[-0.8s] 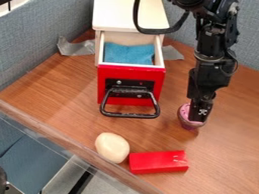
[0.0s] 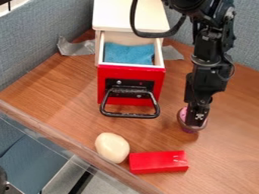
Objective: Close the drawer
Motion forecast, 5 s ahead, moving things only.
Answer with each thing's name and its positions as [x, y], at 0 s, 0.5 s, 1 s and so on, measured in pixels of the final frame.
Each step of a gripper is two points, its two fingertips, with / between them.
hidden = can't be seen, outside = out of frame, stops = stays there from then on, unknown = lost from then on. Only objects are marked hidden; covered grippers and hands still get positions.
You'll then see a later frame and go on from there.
red drawer with black handle: [131, 75] [131, 75] [131, 75] [131, 75] [131, 75] [131, 75] [131, 74] [131, 72] [132, 70] [132, 65] [132, 59]
black robot gripper: [189, 124]/[198, 126] [187, 124]/[197, 126] [179, 137]/[189, 140] [157, 156]/[167, 159] [145, 165]/[154, 167] [144, 167]/[154, 168] [145, 164]/[155, 165] [146, 156]/[156, 156] [146, 151]/[155, 151] [145, 142]/[155, 141] [144, 131]/[154, 130]

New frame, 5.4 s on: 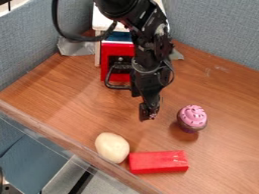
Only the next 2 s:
red drawer with black handle: [131, 53] [131, 47] [130, 43] [129, 41] [129, 41]
black robot gripper: [143, 120]/[153, 119] [138, 114]/[147, 112] [135, 108]/[144, 105] [134, 104]/[143, 102] [137, 106]/[147, 104]

